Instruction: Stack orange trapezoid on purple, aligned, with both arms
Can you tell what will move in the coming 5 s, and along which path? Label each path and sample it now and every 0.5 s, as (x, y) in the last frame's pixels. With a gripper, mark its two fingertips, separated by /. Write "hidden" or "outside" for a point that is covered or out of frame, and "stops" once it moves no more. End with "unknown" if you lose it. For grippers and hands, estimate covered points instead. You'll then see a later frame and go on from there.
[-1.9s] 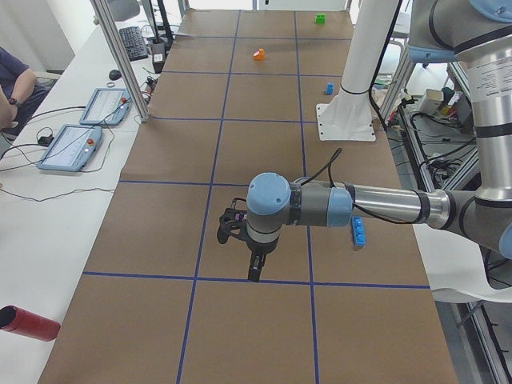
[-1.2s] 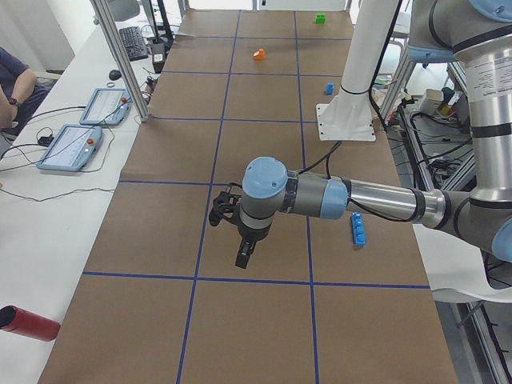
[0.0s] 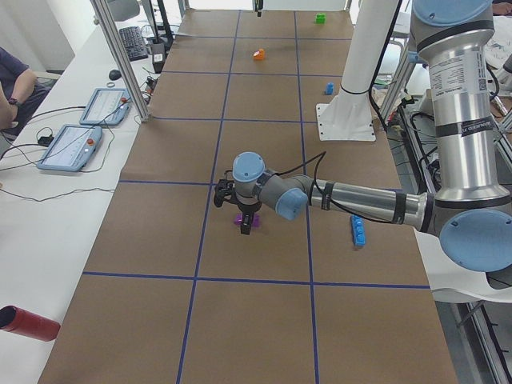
purple trapezoid block: (247, 220) (247, 220) (248, 219) (249, 191) (251, 158) (253, 128) (253, 124) (253, 119) stops
robot's left gripper: (247, 231)/(253, 208) (245, 228)/(250, 208) (247, 224)/(249, 213) (249, 210)/(251, 202) (247, 169)/(248, 162) (253, 131)/(254, 126) (253, 119)/(254, 115) (252, 120)/(253, 115) (253, 120)/(254, 116) (253, 121)/(254, 113) (255, 118)/(257, 107)

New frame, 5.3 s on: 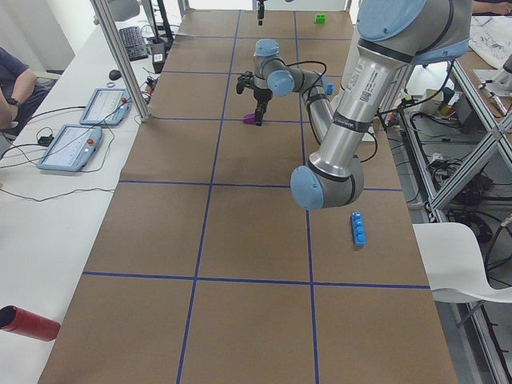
orange trapezoid block: hidden hidden (259, 54) (259, 54) (259, 54) (258, 55) (257, 55) (255, 58) (257, 71) (258, 80) hidden
robot's left gripper: (259, 126)/(264, 113) (250, 149)/(260, 134) (247, 154)/(258, 139) (247, 154)/(257, 139) (247, 154)/(257, 139) (247, 154)/(258, 138) (247, 154)/(258, 138) (253, 165)/(263, 148) (248, 180)/(258, 162) (247, 188)/(259, 168) (248, 189)/(259, 169)
robot's right gripper: (261, 28)/(260, 23) (262, 44)/(262, 37) (261, 52)/(262, 44) (263, 56)/(263, 49) (264, 58)/(264, 52) (262, 59)/(262, 56) (261, 59)/(261, 56) (257, 59)/(257, 56) (256, 68)/(256, 65) (260, 90)/(260, 86) (261, 99)/(262, 95)

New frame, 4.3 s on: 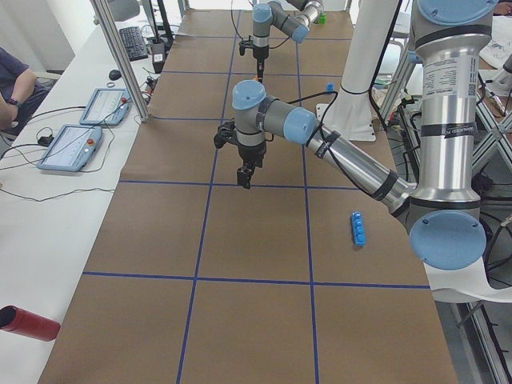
robot's right gripper: (260, 84)/(260, 81) (261, 97)/(261, 93) (262, 101)/(263, 97) (260, 106)/(261, 102) (259, 107)/(259, 103) (258, 107)/(259, 103) (259, 107)/(260, 103) (259, 108)/(260, 104) (259, 110)/(260, 106) stops

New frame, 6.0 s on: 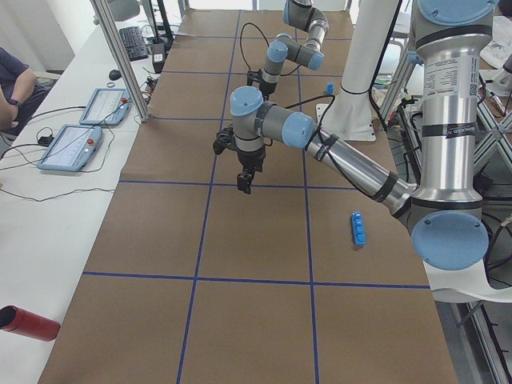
robot's left gripper: (248, 192)/(259, 172) (248, 193)/(259, 173) (243, 209)/(255, 188) (238, 248)/(250, 223) (243, 263)/(254, 236) (244, 267)/(254, 240) (247, 267)/(255, 239) (244, 266)/(252, 238) (245, 268)/(253, 240) stops
robot's right gripper: (260, 114)/(260, 106) (256, 108)/(258, 97) (252, 83)/(253, 73) (246, 50)/(244, 41) (249, 22)/(246, 14) (261, 6)/outside (269, 1)/outside (270, 0)/outside (267, 3)/outside (266, 7)/outside (266, 7)/(264, 0)

